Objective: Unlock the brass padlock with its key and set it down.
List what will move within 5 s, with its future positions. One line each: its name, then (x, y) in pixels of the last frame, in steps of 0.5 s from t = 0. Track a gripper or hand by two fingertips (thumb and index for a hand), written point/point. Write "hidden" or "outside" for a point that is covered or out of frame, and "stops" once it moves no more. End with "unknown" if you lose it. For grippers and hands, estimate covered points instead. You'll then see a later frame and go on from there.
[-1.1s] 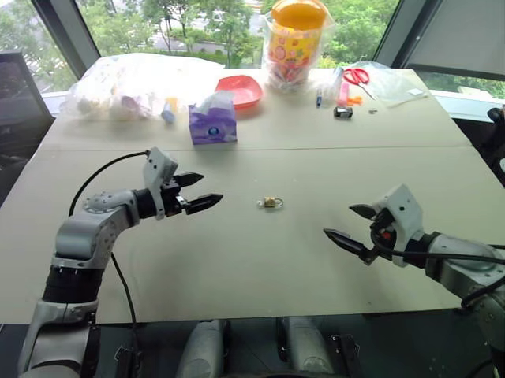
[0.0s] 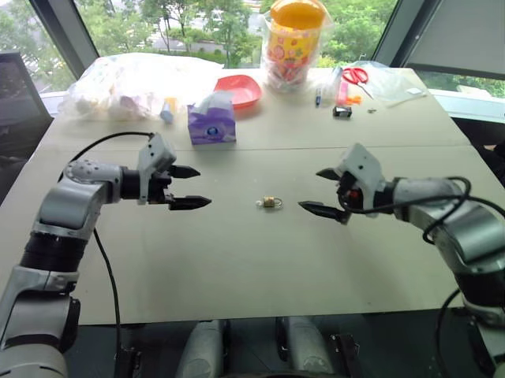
brass padlock: (272, 202) (270, 202) (267, 202) (282, 159) (282, 147) (282, 149) (286, 149) (290, 151) (286, 153) (282, 154) (278, 156)
small silver key: (260, 203) (258, 203) (256, 203) (271, 159) (269, 146) (270, 148) (274, 149) (279, 150) (274, 152) (270, 154) (268, 154)
left gripper: (201, 174)/(212, 201) (207, 179)/(219, 207) (211, 187)/(225, 213) (230, 158)/(244, 175) (266, 146)/(270, 151) (268, 148)/(271, 151) (273, 149)/(275, 151) (279, 150)/(280, 152) (277, 150)/(280, 155) (275, 150)/(279, 158) (273, 153)/(278, 160)
right gripper: (316, 174)/(297, 203) (283, 186)/(276, 208) (263, 197)/(260, 206) (277, 154)/(278, 164) (278, 140)/(277, 154) (278, 141)/(278, 156) (282, 143)/(281, 156) (287, 145)/(285, 158) (283, 147)/(281, 160) stops
human hand: (491, 150)/(484, 146) (476, 118)/(468, 102) (488, 96)/(482, 77) outside outside outside outside (492, 134)/(466, 135) (495, 137)/(476, 135) (499, 139)/(485, 134) (490, 139)/(478, 133)

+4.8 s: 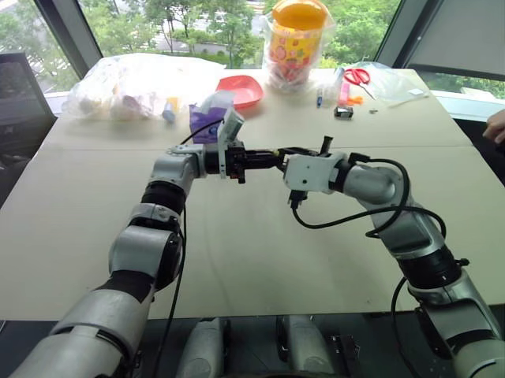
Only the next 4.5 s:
brass padlock: (280, 155) (274, 157) (270, 164) (273, 169) (274, 167) (273, 166) (274, 168) (275, 168) (284, 183) (296, 206)
small silver key: (268, 154) hidden hidden hidden hidden hidden hidden hidden hidden (283, 208)
left gripper: (275, 152)/(280, 160) (271, 154)/(275, 161) (268, 160)/(272, 166) (272, 164)/(276, 172) (273, 162)/(276, 170) (271, 161)/(275, 168) (274, 162)/(277, 170) (274, 163)/(278, 169) (280, 173)/(287, 178) (287, 187)/(300, 193)
right gripper: (279, 149)/(276, 165) (289, 149)/(286, 159) (292, 153)/(289, 157) (287, 162)/(285, 166) (287, 174)/(284, 177) (296, 176)/(294, 179) (290, 169)/(287, 172) (310, 188)/(308, 191) (322, 200)/(320, 203) (322, 200)/(320, 203)
human hand: (496, 142)/(484, 135) (481, 134)/(469, 129) (465, 129)/(456, 123) (463, 126)/(453, 119) (465, 132)/(455, 123) (465, 138)/(455, 127) stops

